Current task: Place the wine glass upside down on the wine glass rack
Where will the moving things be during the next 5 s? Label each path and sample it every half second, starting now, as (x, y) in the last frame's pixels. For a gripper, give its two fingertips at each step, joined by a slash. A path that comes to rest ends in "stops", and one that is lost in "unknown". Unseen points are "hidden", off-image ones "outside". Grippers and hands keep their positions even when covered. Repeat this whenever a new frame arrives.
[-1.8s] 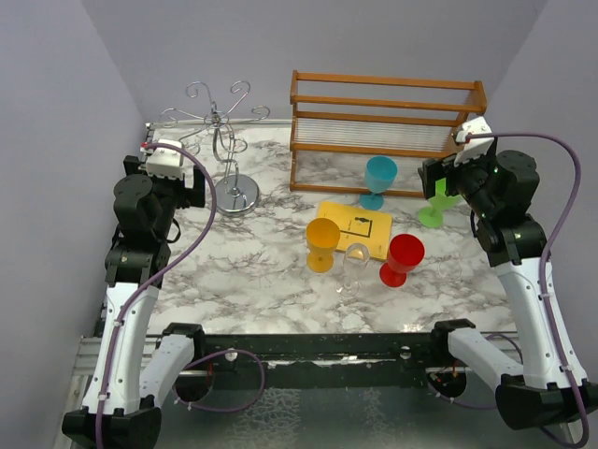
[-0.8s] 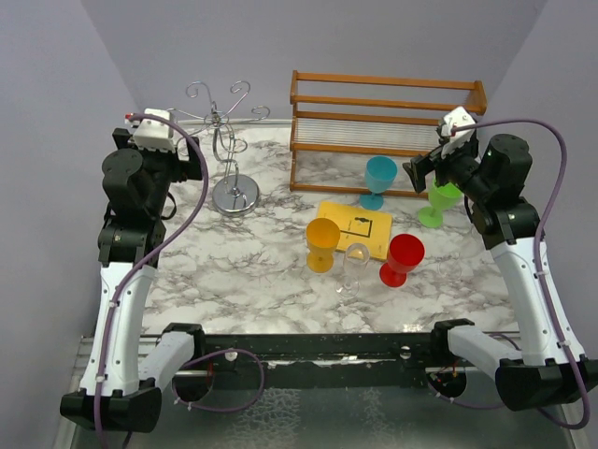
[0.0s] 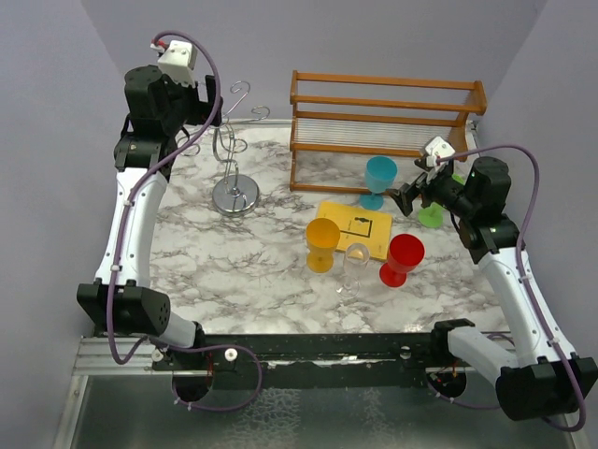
chrome wire wine glass rack: (225, 154) (225, 154) (225, 154) (226, 156) (231, 162) (241, 173) (253, 182) stops
robot's left gripper: (184, 92)/(221, 99) (205, 102)/(219, 105) (213, 105)/(218, 106) (220, 106)/(220, 107) (225, 112)/(226, 112) (234, 125)/(235, 126) (252, 133)/(253, 134) (253, 139)/(255, 140) (250, 138)/(268, 147) (222, 126)/(255, 144) (202, 125)/(238, 141)
robot's right gripper: (387, 189)/(414, 161) (387, 189)/(414, 161) (386, 189)/(414, 161) (386, 189)/(413, 162) (386, 189)/(412, 162) (386, 189)/(413, 163) (385, 190)/(412, 163) (385, 190)/(411, 165) (381, 194)/(404, 166) (340, 209)/(352, 180) (325, 229)/(330, 214)

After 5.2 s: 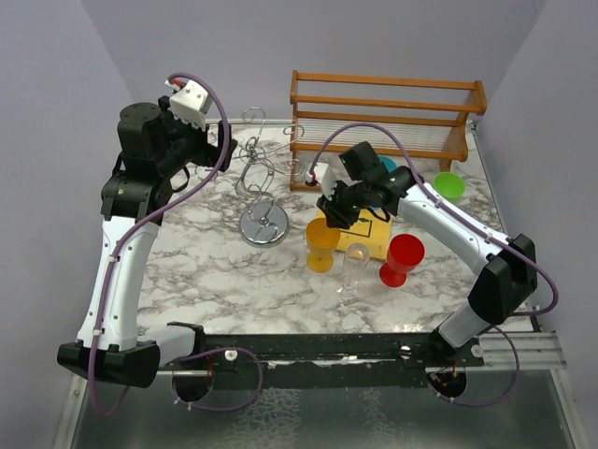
orange plastic wine glass: (322, 243) (323, 243) (324, 230) (330, 182) (337, 134) (341, 107) (340, 116) (311, 112) (273, 116) (230, 136) (186, 156)
robot's left gripper: (200, 124)/(236, 141) (198, 124)/(234, 140) (195, 123)/(232, 140) (202, 119)/(239, 134) (246, 105)/(274, 120) (289, 111)/(303, 119) (298, 112)/(299, 113) (275, 107)/(276, 107) (206, 88)/(207, 88) (93, 91)/(94, 91) (106, 125)/(106, 125)
robot's right gripper: (327, 225)/(330, 218) (328, 227)/(330, 224) (327, 213)/(328, 211) (367, 145)/(368, 143) (388, 80)/(390, 79) (367, 90)/(369, 89) (365, 98)/(367, 96) (359, 120)/(382, 92) (355, 170)/(380, 133) (348, 192)/(370, 159) (351, 193)/(373, 161)

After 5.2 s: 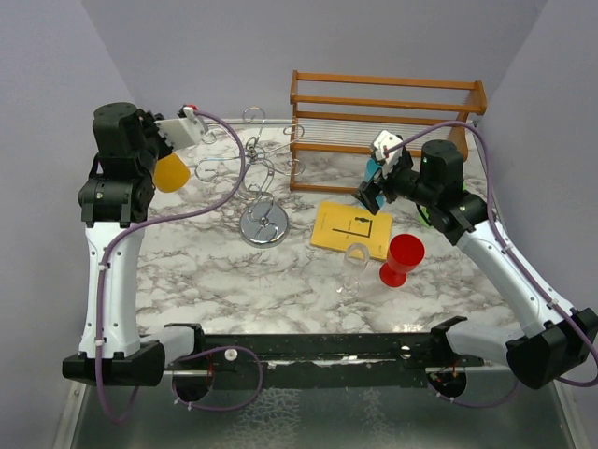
orange plastic wine glass: (168, 164) (195, 165) (218, 165) (218, 157) (217, 157) (216, 165) (217, 166) (216, 161) stops
robot's left gripper: (134, 128)/(135, 129) (191, 132)/(191, 133) (215, 129)/(215, 130) (215, 120)/(215, 121) (206, 123)/(206, 124) (206, 133)/(207, 134) (209, 138)/(210, 144) (208, 135)/(210, 152) (201, 123)/(208, 152) (178, 98)/(208, 135) (174, 87)/(210, 122)
robot's right gripper: (351, 192)/(373, 161) (352, 195)/(373, 164) (352, 196)/(373, 165) (352, 196)/(374, 166) (352, 197)/(374, 166) (352, 197)/(374, 166) (352, 197)/(374, 166) (355, 196)/(377, 166) (363, 182)/(390, 157) (384, 162)/(402, 152) (387, 168)/(396, 163)

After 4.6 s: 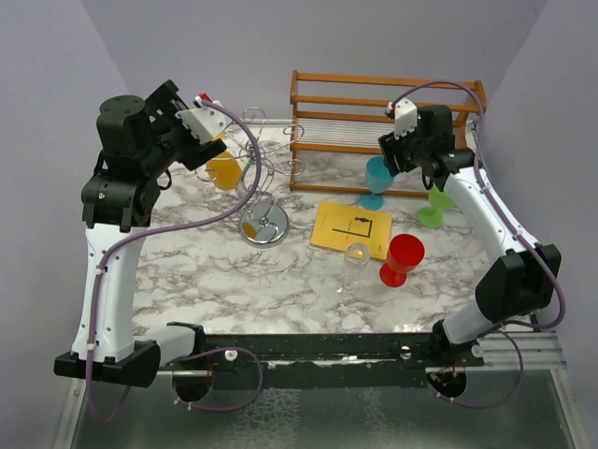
blue plastic wine glass: (378, 181) (377, 181) (376, 182) (376, 168) (373, 159) (369, 129) (360, 86) (356, 81) (355, 86) (317, 76) (233, 43)
robot's left gripper: (177, 98)/(208, 134) (174, 86)/(210, 121) (181, 77)/(217, 110) (176, 61)/(219, 88) (197, 62)/(235, 89) (220, 62)/(253, 78) (267, 69)/(289, 73) (302, 87)/(311, 88) (312, 92)/(314, 92) (293, 85)/(293, 85) (188, 42)/(189, 42)
robot's right gripper: (384, 162)/(402, 153) (387, 168)/(396, 164) (391, 167)/(393, 166) (388, 159)/(389, 158) (390, 149)/(391, 148) (389, 114)/(391, 112) (393, 63)/(394, 62) (389, 61)/(390, 60) (385, 67)/(386, 65) (382, 76)/(389, 68) (386, 94)/(406, 74)

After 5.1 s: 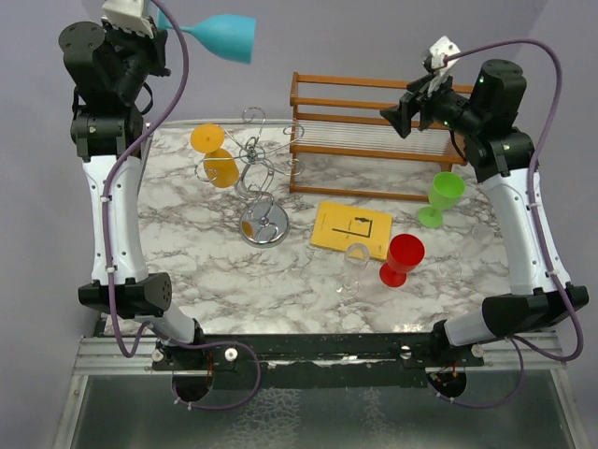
blue plastic wine glass: (213, 35) (211, 62) (227, 94) (235, 116) (240, 132) (244, 140) (246, 146) (247, 149) stops
robot's left gripper: (160, 29)/(161, 30) (174, 45)/(175, 45) (208, 66)/(208, 67) (224, 85)/(224, 86) (233, 102)/(233, 103) (236, 108)/(236, 109) (240, 113)/(240, 114) (242, 115)/(242, 116) (243, 117)/(243, 118) (242, 117)/(242, 118) (248, 117)/(248, 118)
robot's right gripper: (381, 110)/(405, 87) (381, 132)/(407, 108) (383, 136)/(409, 112) (383, 140)/(407, 115) (382, 141)/(407, 116) (383, 143)/(407, 119) stops

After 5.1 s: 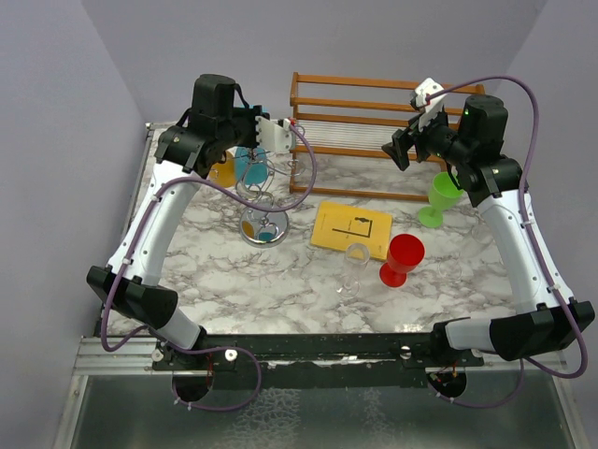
blue plastic wine glass: (247, 152) (258, 146) (262, 142) (261, 144) (258, 145) stops
robot's left gripper: (250, 117)/(250, 118) (258, 113)/(258, 114) (255, 110)/(255, 111) (250, 113)/(250, 114) (244, 116)/(245, 117) (245, 119)/(246, 123) (243, 117)/(246, 128) (240, 114)/(244, 130) (245, 117)/(250, 133) (247, 110)/(252, 127) (248, 103)/(253, 120)

